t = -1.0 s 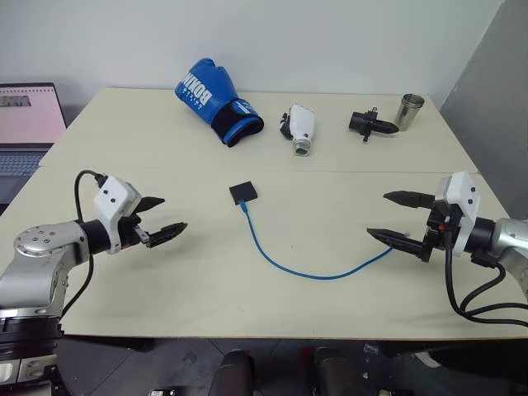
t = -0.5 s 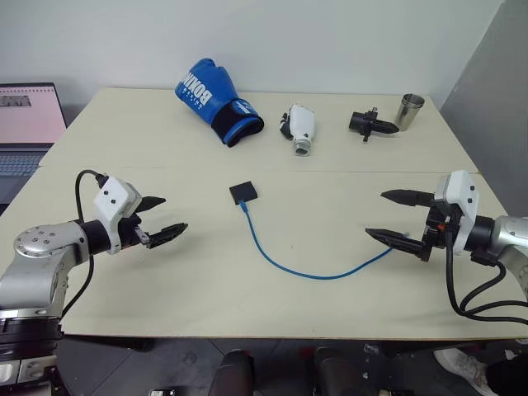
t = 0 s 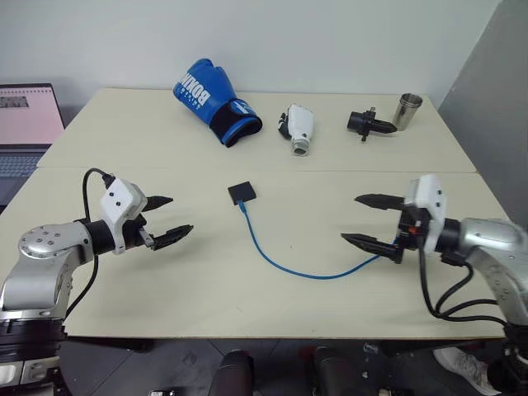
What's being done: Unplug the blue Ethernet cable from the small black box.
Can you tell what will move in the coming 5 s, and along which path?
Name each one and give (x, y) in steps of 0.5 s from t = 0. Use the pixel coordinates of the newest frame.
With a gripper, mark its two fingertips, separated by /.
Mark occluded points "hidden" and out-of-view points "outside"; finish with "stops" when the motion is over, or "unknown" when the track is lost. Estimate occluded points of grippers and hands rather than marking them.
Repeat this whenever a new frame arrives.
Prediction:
small black box: (243, 193) (241, 193) (239, 193) (238, 193) (243, 191) (226, 191) (224, 194) (228, 196) (238, 206) (249, 215) (249, 215)
blue Ethernet cable: (311, 276) (311, 277) (311, 277) (311, 277) (350, 262) (347, 243) (348, 240) (351, 240) (351, 250) (360, 251) (359, 252)
left gripper: (173, 200)/(194, 226) (180, 202)/(198, 230) (184, 203)/(200, 231) (187, 203)/(201, 232) (195, 201)/(208, 212) (220, 199)/(225, 204) (226, 200)/(230, 203) (230, 204)/(234, 207) (237, 215)/(240, 219) (248, 220)/(250, 228) (248, 221)/(250, 228)
right gripper: (354, 199)/(341, 234) (310, 202)/(298, 228) (280, 205)/(270, 220) (249, 207)/(243, 211) (271, 199)/(270, 202) (264, 195)/(262, 198) (264, 196)/(263, 199) (266, 197)/(266, 201) (266, 214)/(265, 242) (273, 218)/(268, 235) (269, 220)/(264, 235)

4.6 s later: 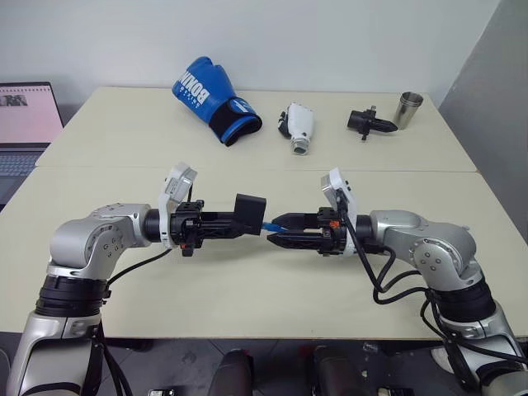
small black box: (249, 215) (249, 215) (249, 215) (247, 214) (234, 205) (223, 193) (213, 187) (204, 183) (205, 184) stops
blue Ethernet cable: (360, 251) (358, 252) (357, 253) (356, 256) (360, 258) (368, 250) (373, 244) (377, 238) stops
left gripper: (248, 220)/(250, 228) (248, 221)/(250, 228) (248, 221)/(250, 229) (246, 219)/(248, 227) (236, 211)/(238, 218) (224, 198)/(228, 204) (212, 188)/(219, 194) (200, 181)/(211, 187) (190, 185)/(205, 197) (180, 190)/(199, 208) (176, 191)/(194, 214)
right gripper: (271, 221)/(266, 237) (268, 220)/(263, 234) (266, 220)/(261, 232) (270, 223)/(267, 228) (293, 220)/(291, 223) (308, 187)/(302, 195) (298, 179)/(286, 197) (290, 173)/(274, 200) (305, 177)/(291, 206) (321, 181)/(309, 212) (349, 186)/(338, 219)

